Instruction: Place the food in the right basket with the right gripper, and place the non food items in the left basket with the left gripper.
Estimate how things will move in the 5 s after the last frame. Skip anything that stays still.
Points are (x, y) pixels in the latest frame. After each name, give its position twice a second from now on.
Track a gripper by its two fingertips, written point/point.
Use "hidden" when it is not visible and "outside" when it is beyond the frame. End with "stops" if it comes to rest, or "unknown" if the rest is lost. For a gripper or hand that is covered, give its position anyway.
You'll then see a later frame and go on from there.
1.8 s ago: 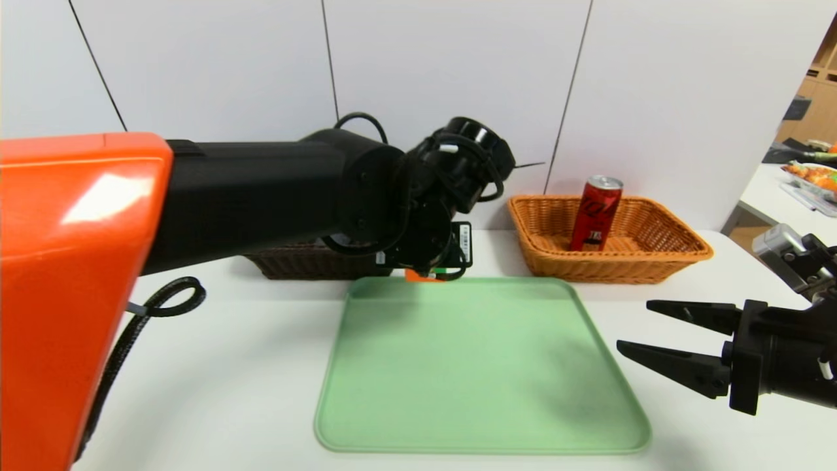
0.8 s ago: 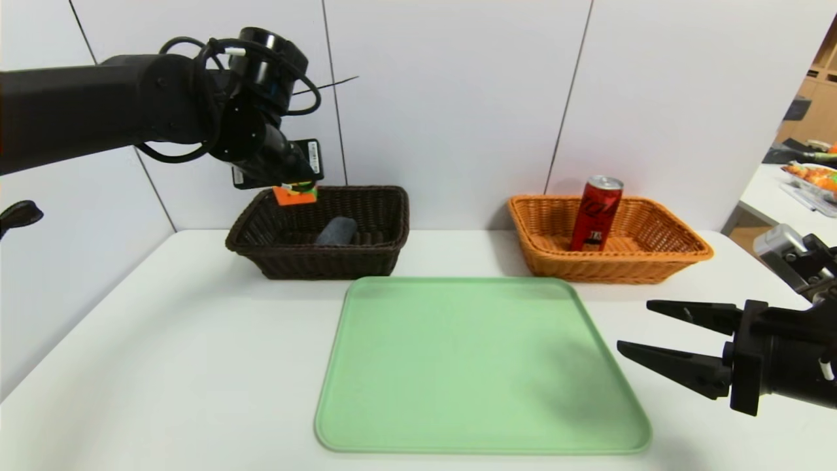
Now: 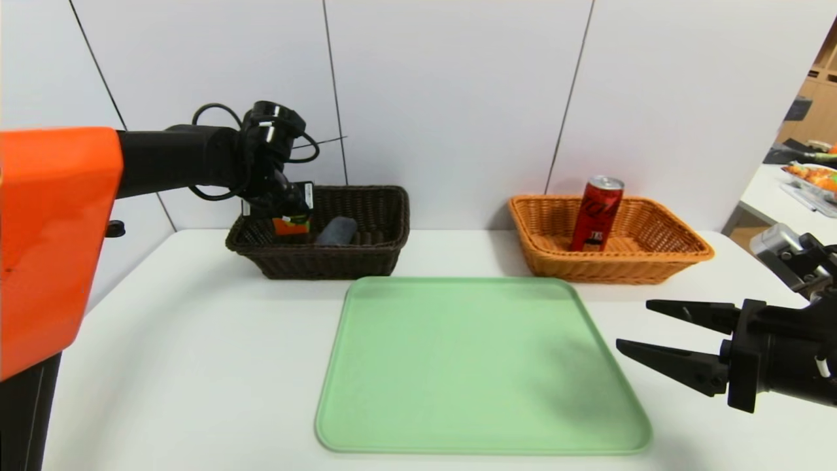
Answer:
robot's left gripper: (279, 211)/(308, 209) (288, 227)/(315, 225) (291, 229)/(319, 227) (287, 229)/(323, 226) (278, 216)/(325, 212) (276, 200)/(335, 196) (294, 239)/(357, 244) (259, 283)/(323, 297) (191, 335)/(256, 365) (105, 368)/(180, 398) (32, 429)/(119, 456)
robot's right gripper: (624, 335)/(658, 300) (623, 335)/(657, 300) (622, 335)/(655, 300) (621, 335)/(655, 300) (622, 334)/(656, 299) (625, 324)/(659, 290) (632, 318)/(664, 279) (654, 323)/(683, 276) (708, 376)/(740, 315) (769, 361)/(818, 316) (832, 417)/outside

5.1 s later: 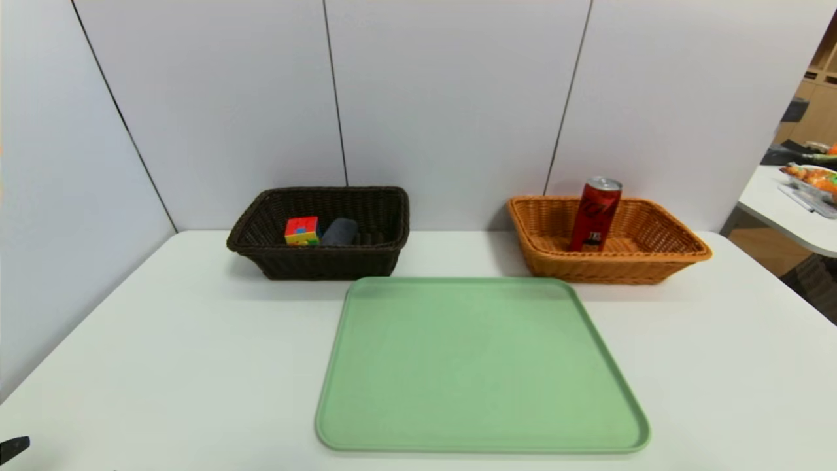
robot's left gripper: (26, 445)/outside outside outside outside outside outside stops

